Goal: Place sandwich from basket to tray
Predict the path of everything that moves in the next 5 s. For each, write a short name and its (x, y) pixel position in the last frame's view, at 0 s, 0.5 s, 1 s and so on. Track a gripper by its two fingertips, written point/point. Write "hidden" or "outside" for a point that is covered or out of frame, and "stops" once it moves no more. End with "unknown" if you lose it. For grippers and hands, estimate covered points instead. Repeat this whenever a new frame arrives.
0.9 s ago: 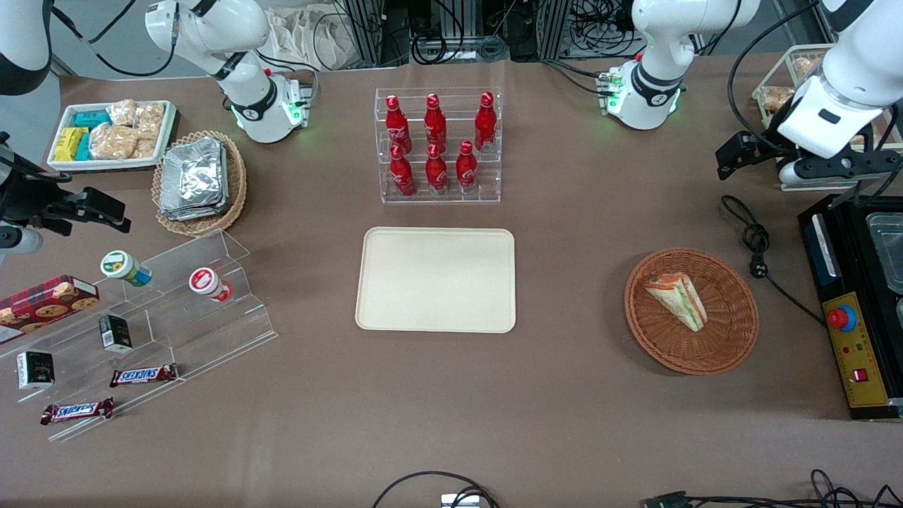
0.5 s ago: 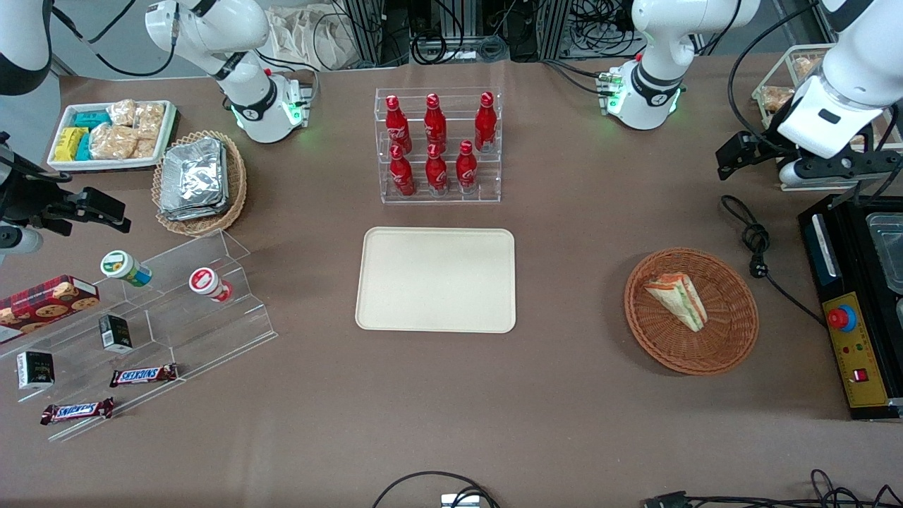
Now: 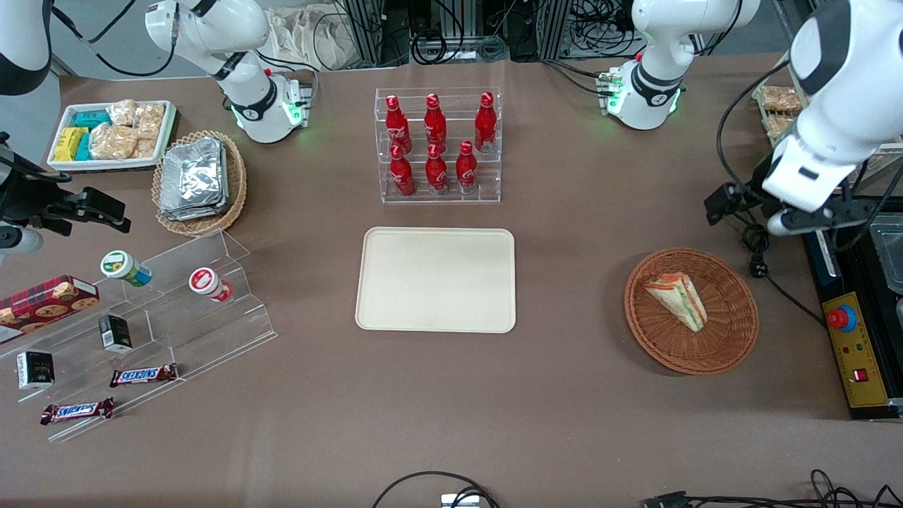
wrapped triangular sandwich: (679, 299) (679, 299) (679, 299) (679, 299) (692, 300) (715, 297) (705, 266) (589, 258) (535, 276) (488, 298) (484, 298)
gripper: (711, 224)/(760, 215) (688, 280)/(723, 255) (664, 295)/(693, 272) (665, 298)/(692, 274) (669, 294)/(680, 285) (713, 282)/(721, 279) (713, 248)/(724, 248) (588, 219)/(599, 220) (518, 252)/(527, 252) (486, 277)/(494, 277) (485, 282)/(492, 282)

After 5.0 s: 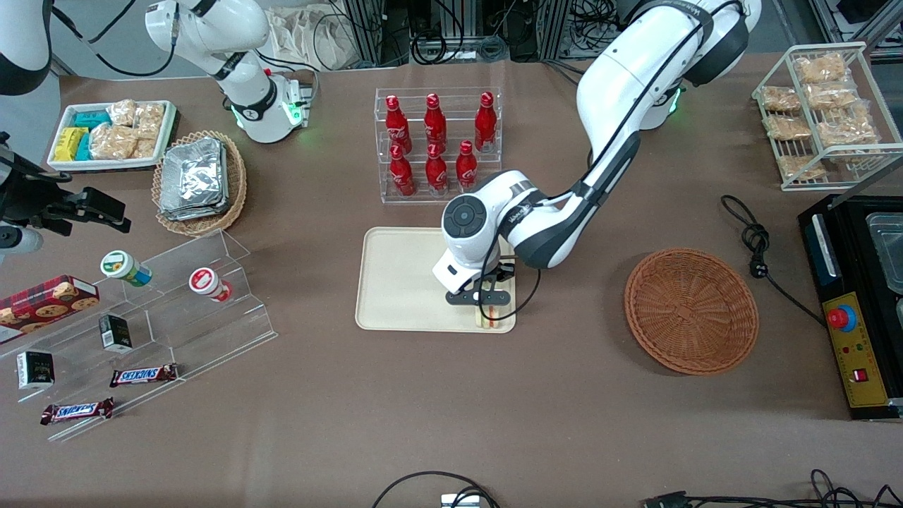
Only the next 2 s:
gripper: (484, 282)/(491, 282) (475, 284)/(490, 284) (461, 285)/(499, 285) (497, 295)/(541, 295) (664, 280)/(712, 274)

